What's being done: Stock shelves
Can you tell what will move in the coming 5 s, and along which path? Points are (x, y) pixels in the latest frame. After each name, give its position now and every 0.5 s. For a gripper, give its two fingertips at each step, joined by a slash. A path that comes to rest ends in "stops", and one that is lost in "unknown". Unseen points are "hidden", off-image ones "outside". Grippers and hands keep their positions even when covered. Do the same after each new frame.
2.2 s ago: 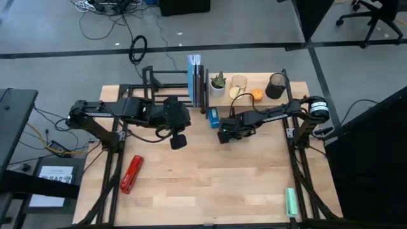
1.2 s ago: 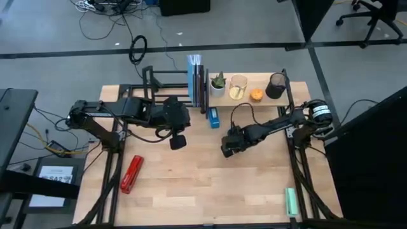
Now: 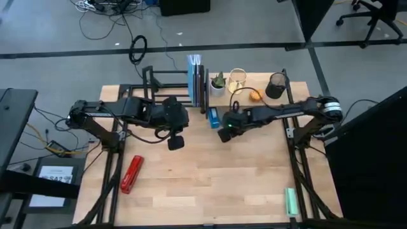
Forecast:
mint green stapler: (291, 202) hidden hidden hidden hidden (291, 202) (288, 202) (279, 198) (247, 180) (238, 164) (236, 163)
left gripper: (188, 125)/(187, 117) (194, 126)/(192, 118) (200, 127)/(196, 118) (204, 131)/(200, 122) (204, 136)/(200, 125) (204, 138)/(200, 127) stops
right gripper: (222, 123)/(233, 120) (243, 154)/(256, 152) (265, 185)/(279, 184) (279, 206)/(295, 205) (282, 206)/(297, 205) (285, 204)/(297, 202) (284, 202)/(292, 201) (275, 198)/(282, 197) (243, 180)/(251, 177) (234, 164)/(243, 161) (233, 170)/(242, 164)

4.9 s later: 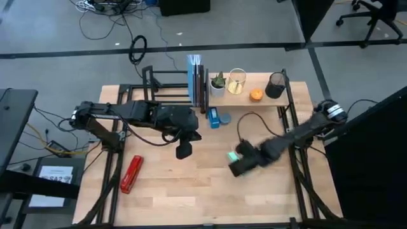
mint green stapler: (236, 163) (237, 162) (236, 159) (236, 159) (241, 145) (237, 127) (237, 121) (234, 120) stops
left gripper: (202, 139)/(198, 127) (202, 139)/(198, 127) (202, 137)/(198, 126) (202, 136)/(198, 126) (198, 139)/(195, 128) (185, 147)/(183, 136) (176, 143)/(170, 133) (177, 144)/(171, 133) (177, 144)/(171, 134) (177, 144)/(171, 134) (169, 149)/(165, 138)
right gripper: (232, 165)/(244, 160) (236, 193)/(233, 181) (236, 188)/(236, 175) (234, 170)/(241, 164) (238, 151)/(246, 148) (234, 132)/(242, 130) (234, 125)/(241, 124) (230, 124)/(238, 123) (228, 124)/(236, 123) (228, 125)/(237, 122) (223, 128)/(230, 121)

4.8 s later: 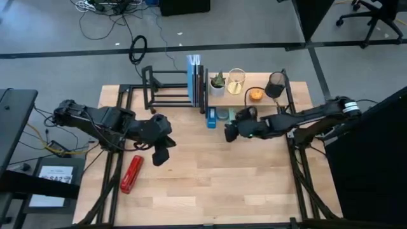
red stapler: (132, 174) (132, 174) (132, 174) (132, 174) (132, 174) (152, 175) (184, 171) (205, 164) (208, 162) stops
left gripper: (176, 145)/(170, 134) (159, 155)/(158, 144) (134, 167)/(146, 165) (129, 168)/(142, 170) (130, 168)/(139, 171) (147, 170)/(157, 171) (178, 167)/(188, 165) (199, 159)/(210, 158) (195, 153)/(206, 152) (178, 148)/(183, 139) (173, 147)/(180, 140)
right gripper: (226, 126)/(236, 120) (219, 131)/(221, 123) (235, 128)/(236, 121) (236, 132)/(237, 125) (235, 131)/(236, 124) (235, 131)/(236, 124) (237, 134)/(239, 126) (242, 144)/(242, 137) (241, 165)/(241, 157) (221, 195)/(223, 184) (203, 179)/(214, 171)

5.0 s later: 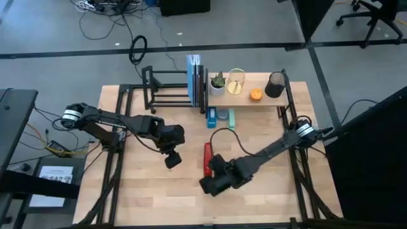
red stapler: (208, 162) (208, 162) (210, 162) (214, 165) (245, 170) (249, 148) (244, 135) (244, 131) (243, 131) (243, 128) (243, 122)
right gripper: (203, 179)/(214, 171) (202, 164)/(214, 162) (205, 160)/(215, 160) (209, 163)/(219, 162) (239, 168)/(249, 165) (243, 146)/(254, 145) (239, 134)/(249, 134) (238, 130)/(250, 130) (239, 139)/(249, 139) (240, 141)/(248, 140) (240, 135)/(247, 133)

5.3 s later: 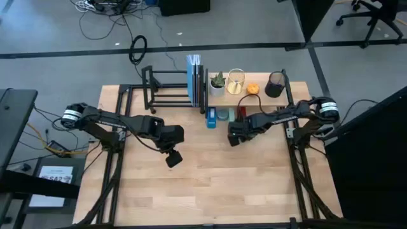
left gripper: (173, 147)/(180, 140) (173, 147)/(180, 140) (173, 147)/(180, 140) (176, 142)/(179, 134) (179, 135)/(177, 127) (184, 124)/(180, 118) (189, 112)/(183, 109) (195, 101)/(186, 100) (195, 99)/(187, 98) (193, 97)/(189, 97) (192, 94)/(189, 94)
right gripper: (239, 132)/(245, 130) (242, 132)/(248, 130) (244, 132)/(250, 130) (244, 130)/(249, 127) (245, 130)/(249, 126) (241, 128)/(244, 125) (238, 127)/(240, 125) (235, 126)/(236, 124) stops

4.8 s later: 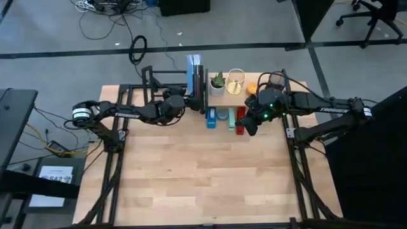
blue book with waterfall cover: (190, 80) (188, 75) (186, 70) (184, 65) (185, 91) (185, 117) (182, 135) (177, 147) (172, 159) (171, 165) (171, 165)
left gripper: (193, 97)/(189, 97) (191, 91)/(188, 91) (190, 86)/(187, 84) (189, 80)/(186, 78) (185, 100)/(183, 98) (181, 120)/(179, 118) (176, 135)/(175, 133) (172, 147)/(171, 145) (167, 159)/(166, 157) (162, 167)/(161, 160) (151, 153)/(149, 146)
right gripper: (235, 124)/(236, 122) (235, 124)/(236, 122) (235, 124)/(236, 122) (235, 124)/(236, 122) (234, 119)/(236, 117) (234, 115)/(235, 113) (234, 113)/(235, 111) (234, 114)/(235, 112) (233, 115)/(235, 113) (232, 118)/(233, 116) (231, 118)/(233, 116)

